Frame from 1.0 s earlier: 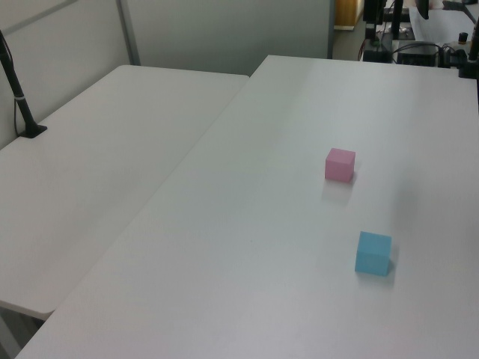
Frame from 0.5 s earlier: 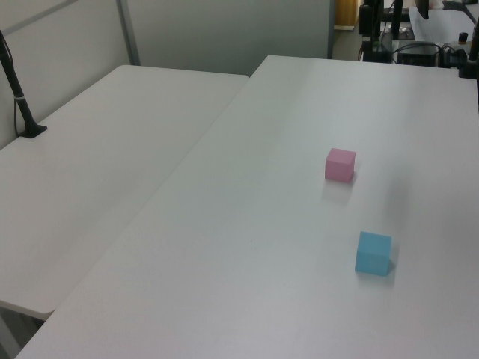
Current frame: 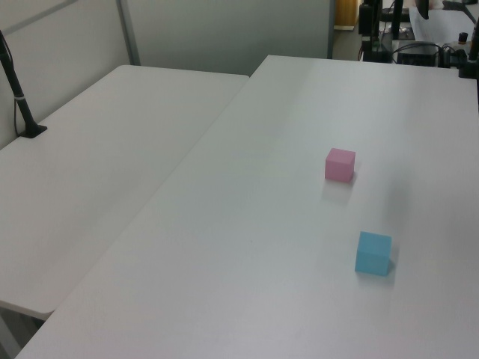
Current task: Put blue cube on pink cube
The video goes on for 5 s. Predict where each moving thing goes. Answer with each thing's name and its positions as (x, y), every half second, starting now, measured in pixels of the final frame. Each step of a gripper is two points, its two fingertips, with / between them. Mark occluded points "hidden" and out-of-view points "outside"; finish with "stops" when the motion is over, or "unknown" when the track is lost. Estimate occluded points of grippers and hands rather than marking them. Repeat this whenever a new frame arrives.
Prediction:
blue cube: (373, 254) (373, 254) (373, 254) (373, 254) (373, 254) (373, 254) (374, 252) (380, 218) (391, 151) (361, 101) (352, 77)
gripper: (374, 37)/(367, 51) (371, 51)/(369, 68) (407, 98)/(402, 123) (394, 181)/(386, 209) (386, 220)/(377, 249) (382, 233)/(373, 263) (378, 246)/(373, 265) (384, 213)/(379, 232) (396, 144)/(391, 162) (362, 99)/(357, 112) (357, 73)/(351, 82)

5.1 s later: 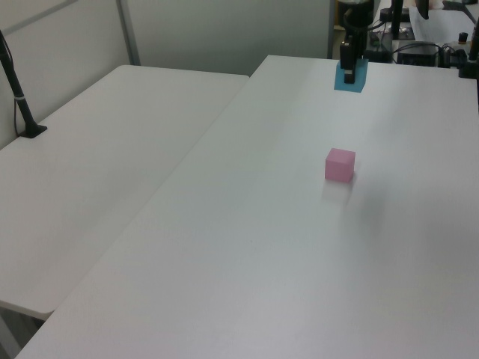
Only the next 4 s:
blue cube: (351, 75) (339, 109) (343, 137) (341, 143) stops
gripper: (356, 73)/(350, 83) (344, 106)/(338, 117) (348, 133)/(342, 145) (346, 139)/(340, 151) (348, 138)/(339, 154) (349, 121)/(337, 139) (365, 56)/(353, 72) (368, 46)/(357, 62) (371, 41)/(362, 55)

